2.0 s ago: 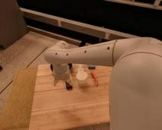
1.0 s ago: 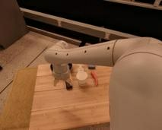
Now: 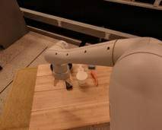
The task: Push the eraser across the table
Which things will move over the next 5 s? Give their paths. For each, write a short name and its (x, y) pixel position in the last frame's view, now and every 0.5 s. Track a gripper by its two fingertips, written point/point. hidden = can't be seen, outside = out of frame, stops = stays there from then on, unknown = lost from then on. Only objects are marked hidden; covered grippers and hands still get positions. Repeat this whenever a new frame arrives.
robot's right gripper: (56, 86)/(72, 84) (55, 83)/(70, 80) (58, 83)/(72, 80) (57, 83)/(70, 79) (58, 84)/(71, 81) (58, 84)/(71, 81) (62, 82)/(75, 82) (65, 81)/(77, 85) stops

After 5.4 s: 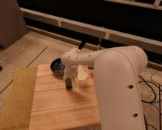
black eraser: (69, 84) (69, 83) (69, 83) (68, 83) (64, 82) (56, 81) (54, 80) (55, 79) (55, 79) (55, 79) (52, 79)
robot's right gripper: (65, 81)/(77, 86) (62, 83)/(75, 85) (62, 84)/(75, 84) (61, 86)/(73, 84) (56, 87)/(68, 84) (46, 86)/(58, 82) (42, 85)/(54, 82) (64, 80)/(76, 77) (63, 77)/(75, 74) (61, 79)/(73, 75) (57, 79)/(69, 76)

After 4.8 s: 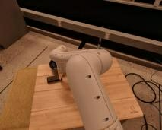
black eraser: (54, 79) (49, 79) (48, 79) (48, 79) (48, 79) (47, 79) (43, 79) (43, 79) (43, 79) (43, 79) (41, 79)
robot's right gripper: (60, 79)/(71, 75) (51, 80)/(62, 76) (44, 81)/(56, 77) (48, 80)/(60, 76) (45, 82)/(56, 77) (41, 82)/(52, 77) (26, 84)/(38, 78) (39, 78)/(50, 72) (53, 76)/(64, 71) (51, 79)/(62, 74) (48, 79)/(59, 75)

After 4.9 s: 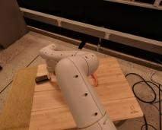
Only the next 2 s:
black eraser: (43, 79) (35, 79) (34, 80) hidden hidden
robot's right gripper: (49, 79)/(60, 75) (41, 80)/(53, 76) (30, 81)/(42, 76) (19, 82)/(32, 76) (19, 82)/(32, 76)

